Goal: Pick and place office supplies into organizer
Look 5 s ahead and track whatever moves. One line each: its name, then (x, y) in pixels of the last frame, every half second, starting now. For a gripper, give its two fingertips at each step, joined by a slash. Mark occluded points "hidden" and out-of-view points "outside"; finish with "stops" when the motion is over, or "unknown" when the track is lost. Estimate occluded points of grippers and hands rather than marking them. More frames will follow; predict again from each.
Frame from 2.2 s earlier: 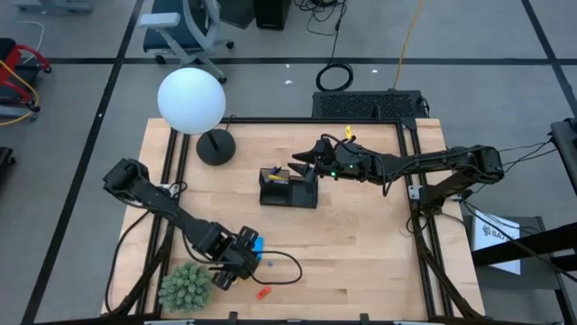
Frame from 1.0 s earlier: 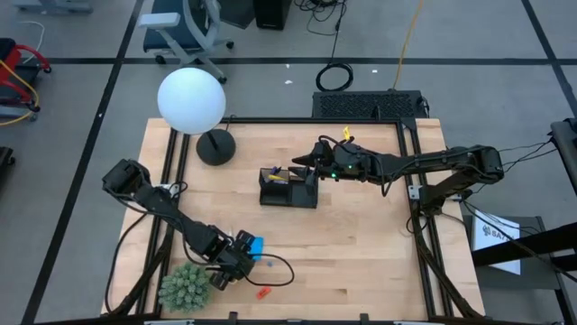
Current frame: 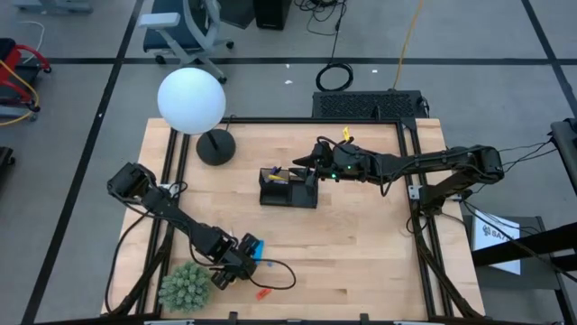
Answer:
robot's left gripper: (250, 261)/(240, 273) (249, 262)/(240, 274) (246, 267)/(239, 275) (240, 274)/(240, 274) (239, 273)/(237, 275) (242, 270)/(236, 277) (242, 264)/(234, 279) (238, 266)/(231, 279) stops

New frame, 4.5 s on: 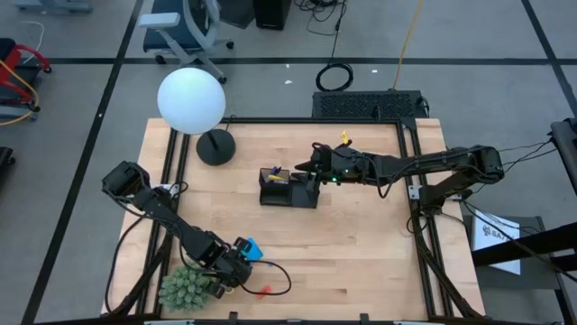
yellow-handled scissors: (229, 270) (229, 270) (229, 270) (229, 270) (229, 270) (229, 270) (229, 270) (229, 270) hidden hidden (239, 240)
robot's left gripper: (243, 269)/(237, 278) (240, 269)/(236, 279) (239, 267)/(233, 276) (240, 266)/(234, 274) (241, 268)/(235, 276) (243, 270)/(238, 278) (245, 271)/(240, 277) (244, 273)/(243, 274) (250, 268)/(249, 269) (246, 257)/(246, 257) (250, 236)/(250, 237)

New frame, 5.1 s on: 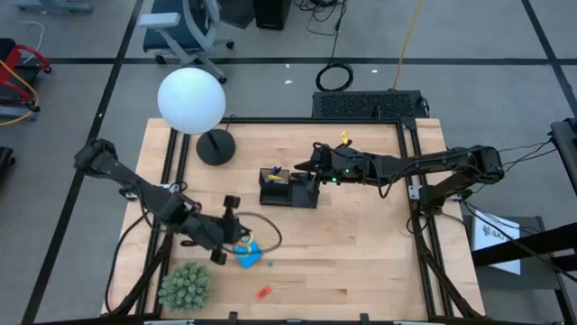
yellow-handled scissors: (239, 240) (252, 214) (263, 185) (268, 166) (272, 153) (271, 158) (264, 155) (264, 160) (266, 161) (268, 160) (271, 167)
robot's left gripper: (251, 232)/(250, 233) (265, 201)/(265, 202) (269, 167)/(270, 168) (271, 145)/(272, 146) (273, 132)/(273, 133) (270, 141)/(270, 142) (263, 141)/(263, 142) (262, 148)/(262, 149) (266, 150)/(267, 151) (269, 145)/(269, 146) (272, 156)/(272, 156)

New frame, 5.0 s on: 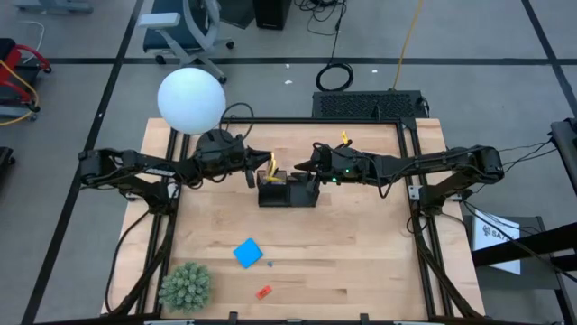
robot's left gripper: (272, 156)/(272, 156) (271, 153)/(271, 154) (273, 152)/(273, 154) (273, 154)/(274, 158) (273, 154)/(275, 158) (276, 167)/(276, 171) (272, 173)/(271, 178) (264, 186)/(263, 191) (255, 189)/(254, 194) (250, 185)/(250, 192) (244, 176)/(245, 182)
robot's right gripper: (291, 172)/(294, 166) (291, 172)/(294, 166) (291, 172)/(294, 166) (291, 172)/(294, 166) (291, 172)/(294, 166) (291, 172)/(294, 166) (291, 172)/(294, 166) (291, 186)/(291, 178) (291, 187)/(291, 179) (285, 179)/(286, 174) (284, 175)/(285, 171)

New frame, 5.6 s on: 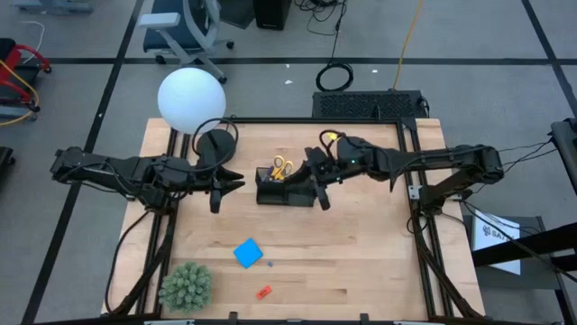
robot's right gripper: (285, 189)/(284, 182) (276, 200)/(275, 193) (275, 227)/(272, 219) (279, 232)/(277, 225) (279, 231)/(276, 223) (276, 248)/(272, 241) (278, 258)/(273, 252) (272, 253)/(268, 247) (277, 267)/(272, 261) (271, 270)/(265, 264) (272, 271)/(266, 265)

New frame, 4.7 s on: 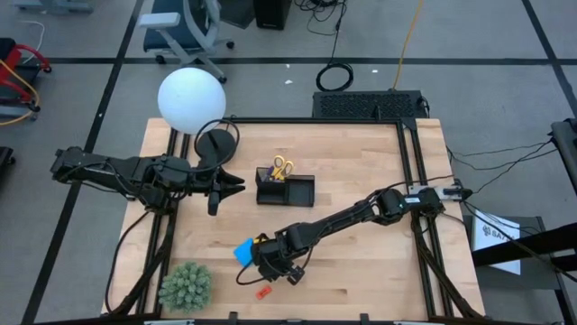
robot's right gripper: (272, 271)/(267, 265) (270, 269)/(264, 263) (270, 269)/(265, 264) (272, 269)/(267, 263) (276, 266)/(271, 261) (275, 265)/(271, 261) (273, 261)/(270, 259) (272, 259)/(271, 257) (270, 248)/(269, 246) (267, 227)/(266, 225) (267, 209)/(267, 206)

